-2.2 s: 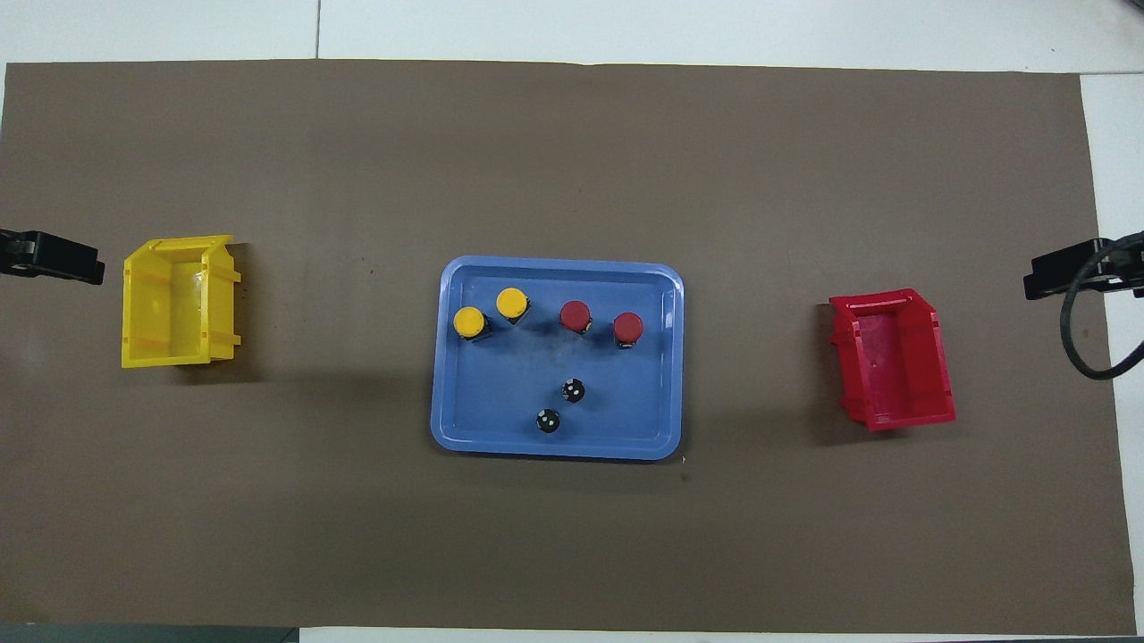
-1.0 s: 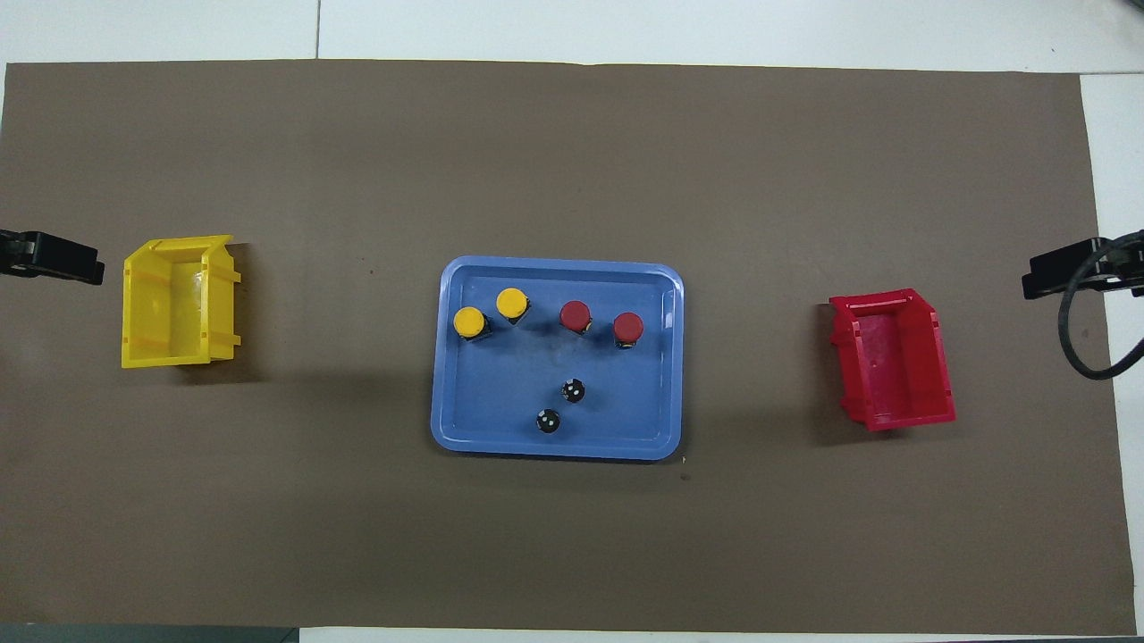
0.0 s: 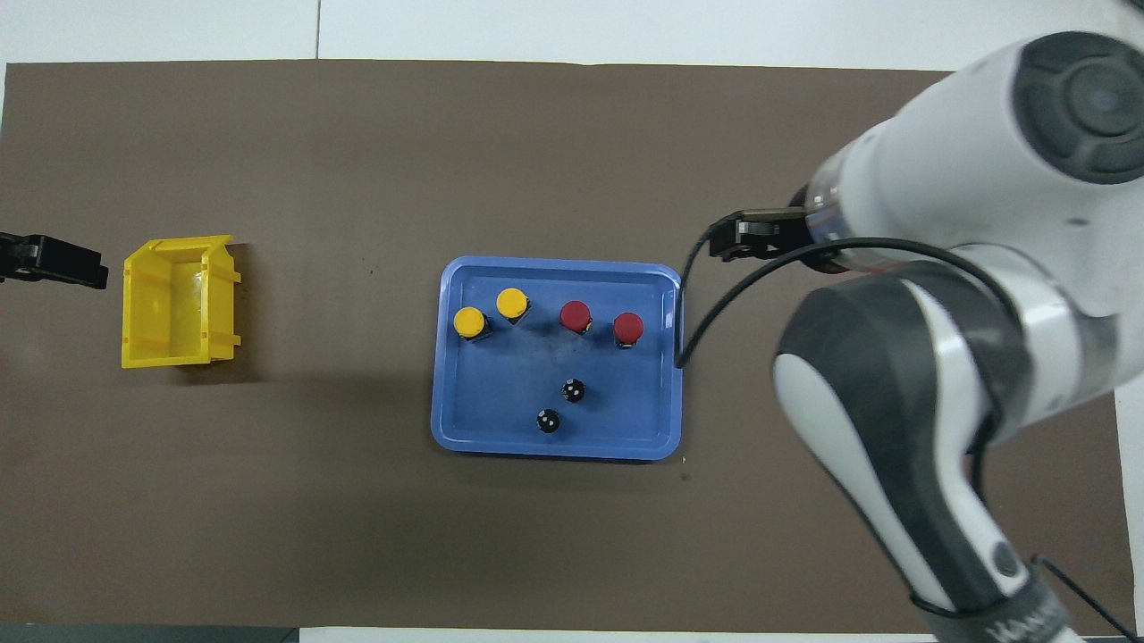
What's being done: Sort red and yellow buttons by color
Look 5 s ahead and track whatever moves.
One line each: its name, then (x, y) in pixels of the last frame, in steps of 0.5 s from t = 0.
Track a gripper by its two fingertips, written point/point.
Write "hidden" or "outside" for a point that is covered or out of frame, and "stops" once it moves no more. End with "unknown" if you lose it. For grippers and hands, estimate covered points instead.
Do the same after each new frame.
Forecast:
robot's left gripper: (95, 276)/(0, 270) (104, 276)/(12, 275) (104, 281)/(12, 281) (103, 281)/(11, 282) (102, 285)/(11, 286) (103, 286)/(11, 288) (140, 269)/(49, 278) (420, 298)/(355, 304) (487, 310)/(435, 314) (486, 317)/(435, 321) (488, 316)/(445, 321)
robot's right gripper: (817, 250)/(729, 249) (719, 272)/(645, 271) (680, 297)/(610, 300) (671, 310)/(604, 315) (668, 322)/(606, 327) (651, 327)/(615, 330) (695, 284)/(667, 286) (906, 273)/(877, 276) (919, 303)/(892, 308) (913, 339)/(887, 344) (908, 352)/(884, 356)

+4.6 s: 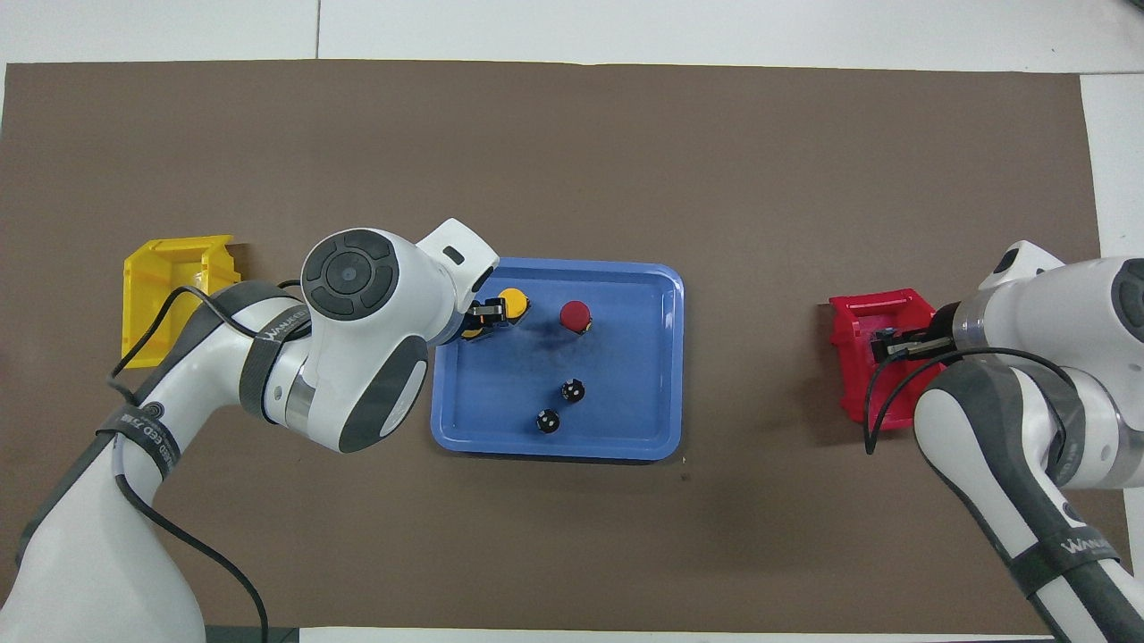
red push button: (576, 316) (576, 316) (576, 316) (576, 316) (576, 316) (576, 316) (576, 316) hidden hidden hidden (842, 297)
yellow push button: (470, 323) (455, 322) (440, 320) (214, 293) (180, 298) (160, 306) (172, 329) stops
robot's left gripper: (487, 316)/(435, 320) (486, 317)/(449, 321) (461, 310)/(431, 315) (218, 278)/(186, 283) (127, 280)/(97, 282) (161, 305)/(133, 305) (181, 326)/(153, 325) (180, 323)/(147, 321) (156, 295)/(102, 292) (74, 277)/outside (200, 251)/(113, 253)
robot's right gripper: (911, 341)/(886, 346) (907, 352)/(883, 357) (906, 356)/(874, 363) (941, 332)/(893, 342) (808, 247)/(732, 252) (616, 267)/(545, 264) (607, 290)/(547, 289) (603, 307)/(552, 307) (596, 312)/(563, 312) (656, 279)/(624, 279) (901, 294)/(867, 299)

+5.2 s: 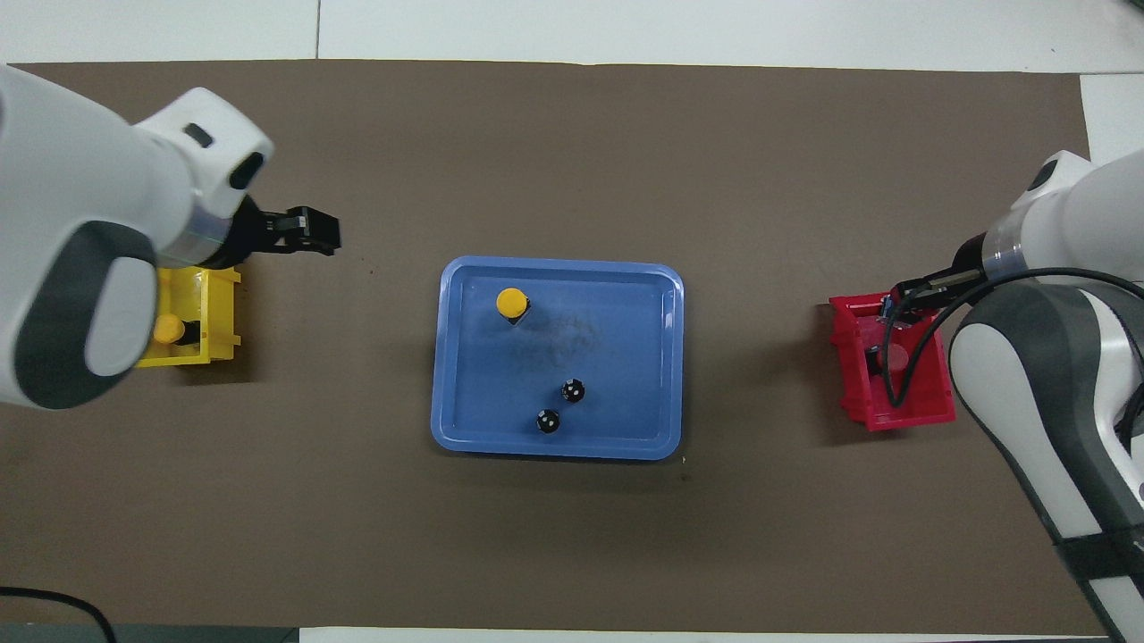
red push button: (901, 311) (896, 321) (885, 329) stops
yellow push button: (511, 304) (511, 304) (511, 304) (511, 304) (469, 278) (191, 238) (152, 252) (166, 265) stops
robot's left gripper: (349, 243)/(267, 252) (503, 267)/(435, 276) (533, 290)/(469, 297) (523, 299)/(492, 303) (487, 266)/(458, 273) (196, 227)/(162, 227) (140, 245)/(109, 238) (162, 261)/(133, 254) (181, 270)/(153, 263) (180, 266)/(144, 257) (166, 257)/(108, 246)
robot's right gripper: (937, 293)/(905, 300) (929, 310)/(899, 316) (913, 316)/(885, 324) (902, 322)/(875, 330) (920, 317)/(874, 332) (1003, 280)/(929, 305) (1100, 282)/(1010, 306) (1124, 281)/(1031, 298) stops

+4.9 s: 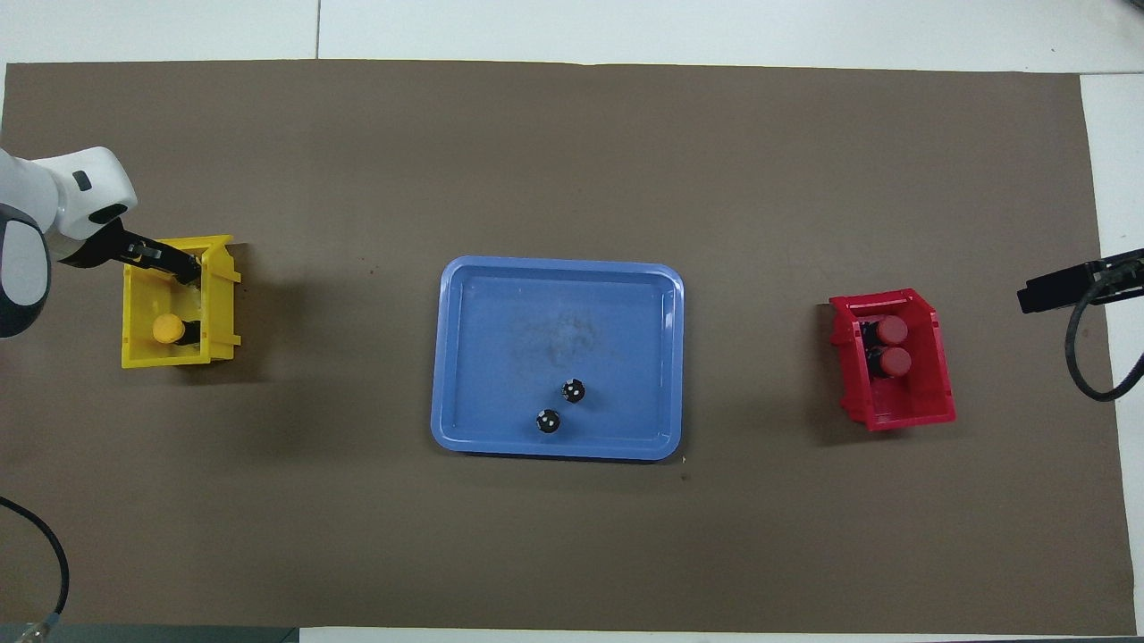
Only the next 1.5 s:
robot's left gripper: (177, 264)/(126, 251) (166, 240)/(85, 238) (90, 290)/outside (92, 312)/outside

